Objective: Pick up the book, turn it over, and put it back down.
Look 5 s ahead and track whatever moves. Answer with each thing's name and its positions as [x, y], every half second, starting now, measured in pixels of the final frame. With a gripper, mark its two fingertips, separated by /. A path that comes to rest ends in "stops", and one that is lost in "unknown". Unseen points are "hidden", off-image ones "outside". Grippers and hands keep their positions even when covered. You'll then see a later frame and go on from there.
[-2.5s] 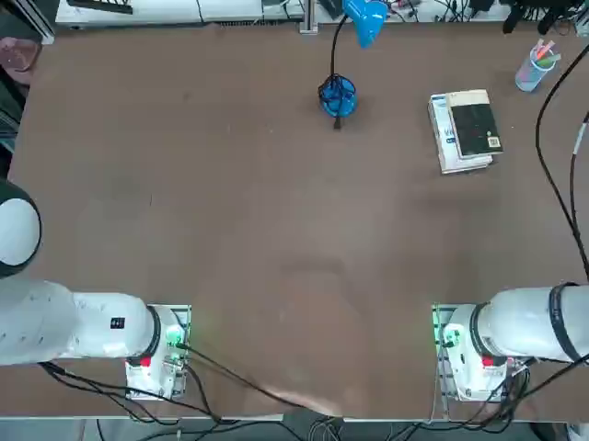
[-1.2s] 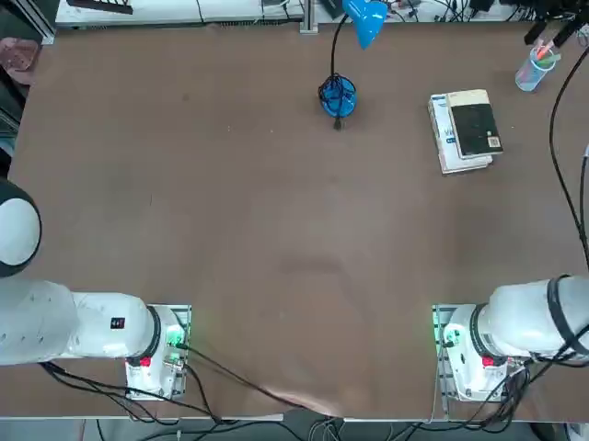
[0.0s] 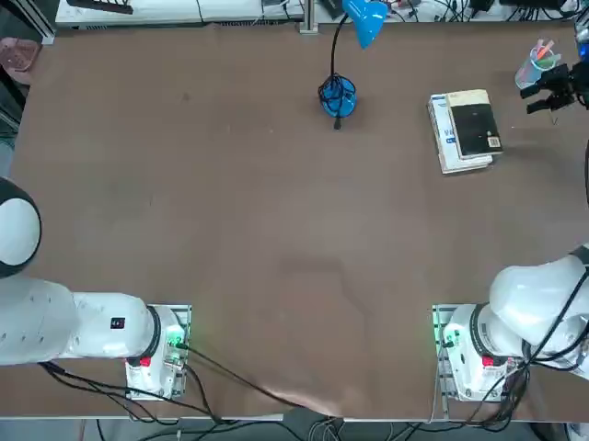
black and cream book: [474, 123] [474, 123] [474, 123] [474, 123] [474, 123] [474, 123] [472, 123] [475, 120] [493, 107] [511, 94] [526, 81]
right gripper: [522, 95]/[527, 110] [513, 111]/[512, 129] [504, 114]/[502, 133] [497, 111]/[498, 133] [494, 108]/[496, 130] [492, 106]/[494, 127] [489, 110]/[490, 125] [490, 112]/[491, 115] [505, 92]/[507, 95] [521, 72]/[523, 75] [534, 52]/[537, 54]

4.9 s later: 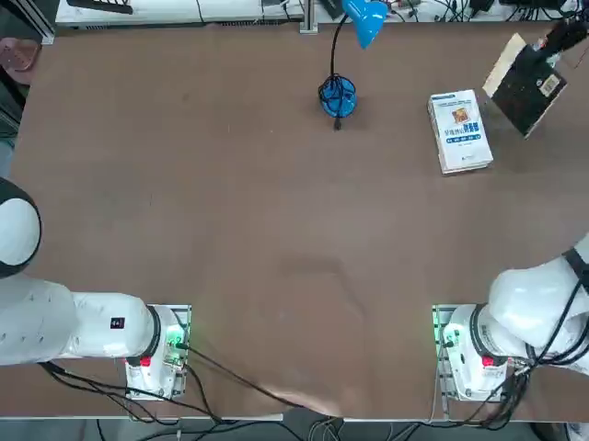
black and cream book: [525, 85] [532, 69] [520, 67] [502, 78] [480, 89] [470, 93] [467, 98] [464, 105] [462, 111] [461, 117] [459, 119]
right gripper: [533, 57]/[536, 60] [537, 38]/[540, 39] [514, 41]/[517, 40] [488, 57]/[491, 55] [465, 74]/[467, 71] [455, 86]/[457, 83] [450, 97]/[452, 94] [447, 107]/[449, 103] [445, 113]/[447, 109] [445, 118]/[446, 115] [444, 122]/[445, 118]

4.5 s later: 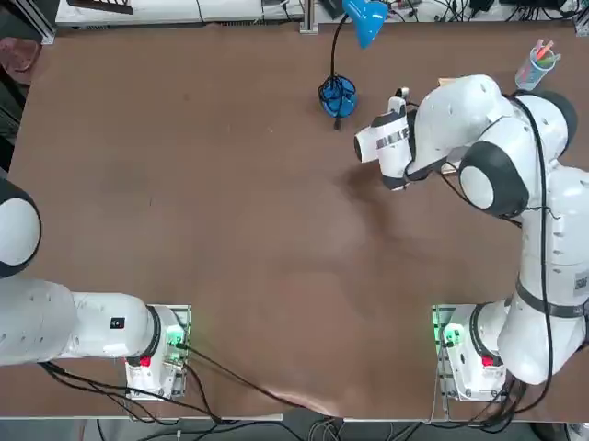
right gripper: [445, 118]/[446, 115] [444, 122]/[445, 118] [443, 124]/[445, 120] [443, 124]/[445, 121] [443, 125]/[445, 121] [443, 125]/[445, 121] [442, 126]/[445, 121] [439, 127]/[447, 119] [436, 128]/[449, 118] stops

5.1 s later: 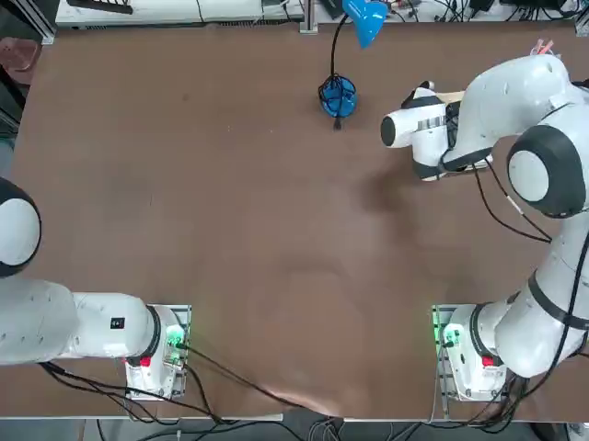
right gripper: [433, 130]/[452, 118] [432, 128]/[454, 118] [431, 124]/[455, 115] [431, 120]/[456, 111] [436, 108]/[462, 101] [441, 91]/[469, 85] [452, 70]/[481, 64] [465, 51]/[496, 46] [479, 33]/[510, 28] [497, 19]/[531, 16] [504, 32]/[539, 28]

